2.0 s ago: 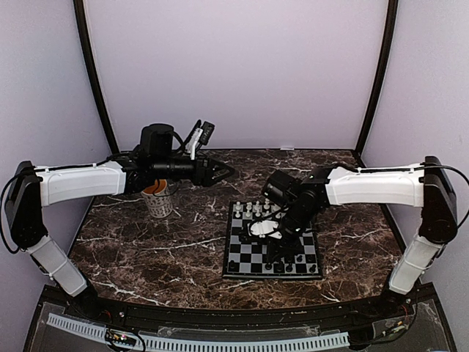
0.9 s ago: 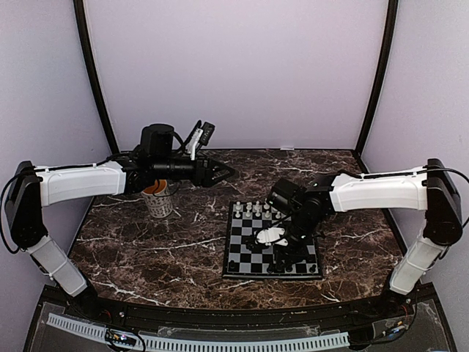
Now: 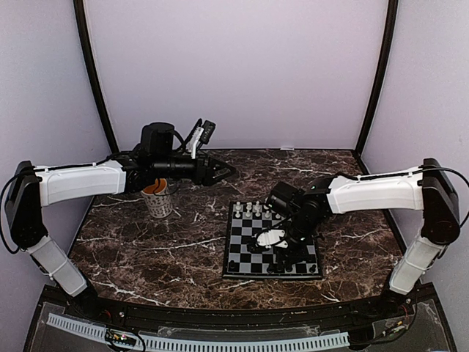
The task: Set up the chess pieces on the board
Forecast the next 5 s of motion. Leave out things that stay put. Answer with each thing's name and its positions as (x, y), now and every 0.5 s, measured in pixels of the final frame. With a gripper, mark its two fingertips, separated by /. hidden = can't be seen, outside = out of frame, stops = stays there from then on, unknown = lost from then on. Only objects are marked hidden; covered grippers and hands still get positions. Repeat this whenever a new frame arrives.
black bishop: hidden hidden (267, 235) (267, 235) (267, 235) (267, 235) (268, 233) (265, 243) (260, 257) (256, 265) (256, 266)
right gripper: (276, 257)/(281, 259) (275, 256)/(282, 259) (277, 230)/(283, 233) (270, 232)/(277, 234) (265, 233)/(272, 235) (265, 234)/(269, 236) (266, 231)/(271, 232) (263, 240)/(267, 241) (257, 254)/(262, 255) (254, 262)/(259, 263) (253, 262)/(260, 264)

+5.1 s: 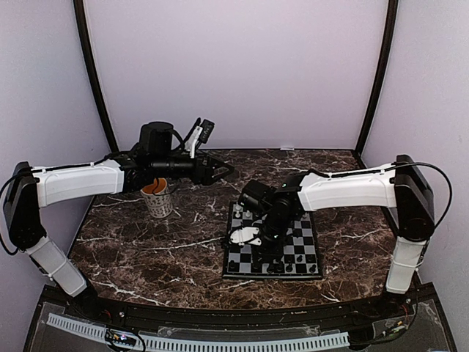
black knight: hidden (263, 241) (263, 241) (263, 241) (262, 242) (263, 243) (272, 248) (276, 249) stops
right gripper: (253, 262)/(260, 264) (256, 233)/(263, 236) (259, 232)/(266, 235) (259, 236)/(265, 239) (259, 238)/(265, 241) (261, 240)/(266, 242) (268, 244)/(274, 246) (271, 245)/(278, 248) (273, 248)/(279, 251) stops

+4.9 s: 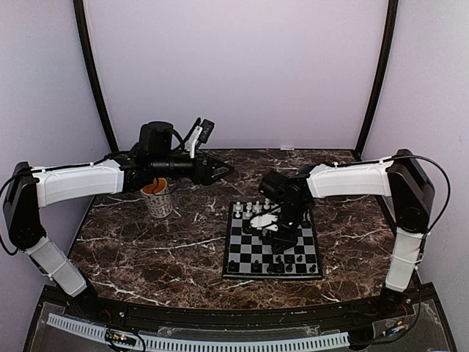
right gripper: (274, 249)/(278, 252) (277, 251)/(281, 253) (277, 250)/(281, 253) (275, 247)/(281, 249) (267, 234)/(274, 236) (274, 241)/(280, 243) (277, 245)/(282, 248) (275, 246)/(280, 249) (273, 248)/(279, 251) (271, 244)/(278, 246) (272, 243)/(278, 246)

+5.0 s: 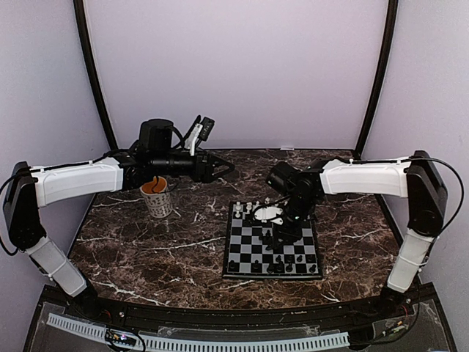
black knight: (271, 247) (271, 247) (271, 247) (270, 241) (268, 219) (266, 198) (262, 195) (258, 192) (256, 194) stops
left gripper: (234, 166)/(234, 168) (234, 166)/(234, 168) (234, 166)/(234, 168) (236, 168)/(235, 170) (240, 176)/(239, 178) (245, 183)/(244, 186) (248, 185)/(247, 189) (251, 188)/(250, 193) (252, 190)/(251, 195) stops
right gripper: (272, 243)/(278, 246) (270, 246)/(276, 250) (270, 247)/(276, 250) (270, 240)/(274, 243) (267, 218)/(271, 221) (264, 197)/(268, 199) (260, 193)/(264, 196) (257, 191)/(260, 194) (256, 192)/(259, 195) (255, 193)/(257, 196) (253, 194)/(257, 197)

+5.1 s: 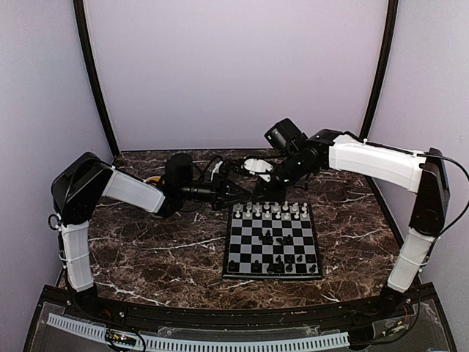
black knight: (253, 196) (254, 198) (262, 205) (249, 242) (242, 262) (243, 265) stops
left gripper: (252, 194)/(251, 197) (253, 196)/(252, 198) (262, 203)/(259, 205) (250, 239)/(247, 242) (244, 259)/(240, 262) (245, 263)/(241, 265) (248, 257)/(244, 260) (254, 237)/(249, 240) (261, 216)/(254, 220) (267, 218)/(259, 222) (266, 229)/(259, 232)
right gripper: (252, 195)/(257, 198) (262, 193)/(269, 196) (302, 191)/(305, 194) (312, 189)/(315, 192) (311, 189)/(314, 192) (311, 189)/(314, 192) (311, 189)/(314, 192) (311, 190)/(314, 192) stops

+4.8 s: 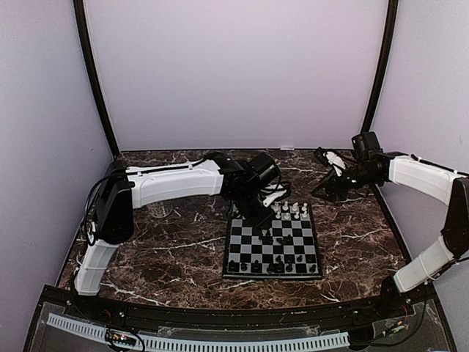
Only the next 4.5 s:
black pawn: (261, 238) (261, 238) (261, 238) (264, 247) (266, 254) (266, 255) stops
left gripper: (267, 225)/(260, 229) (264, 233)/(257, 236) (263, 234)/(258, 237) (265, 244)/(262, 246) (267, 251)/(264, 253) (268, 253)/(264, 254) (268, 254)/(265, 255) (268, 255)/(265, 256) (269, 249)/(265, 251) (270, 232)/(265, 235)

